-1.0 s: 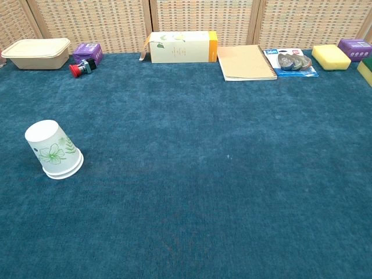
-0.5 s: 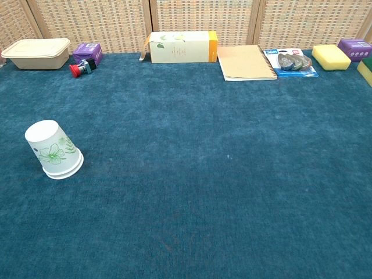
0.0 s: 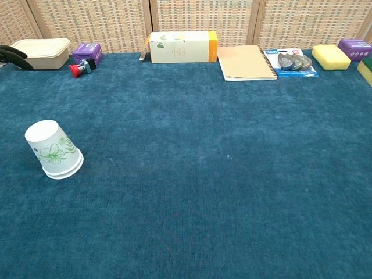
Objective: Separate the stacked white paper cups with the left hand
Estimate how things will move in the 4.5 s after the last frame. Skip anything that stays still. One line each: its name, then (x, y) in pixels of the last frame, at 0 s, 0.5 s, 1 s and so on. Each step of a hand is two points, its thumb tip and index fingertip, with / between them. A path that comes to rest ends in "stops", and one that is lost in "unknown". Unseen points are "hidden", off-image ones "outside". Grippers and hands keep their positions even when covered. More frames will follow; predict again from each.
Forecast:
white paper cup with green flower: (53, 148) (53, 148) (53, 148) (53, 148) (51, 148) (41, 128) (8, 105) (1, 129) (23, 141) (32, 147)
white paper cup with blue flower: (56, 152) (56, 152) (56, 152) (56, 152) (56, 152) (56, 152) (56, 152) (56, 152) (66, 152) (73, 153)
left robot hand: (0, 116)/(33, 69) (28, 140)/(62, 94) (35, 148)/(60, 114) (38, 149)/(60, 119) (35, 148)/(53, 122) (23, 128)/(41, 101) outside outside (17, 142)/(34, 117) (19, 147)/(35, 121)

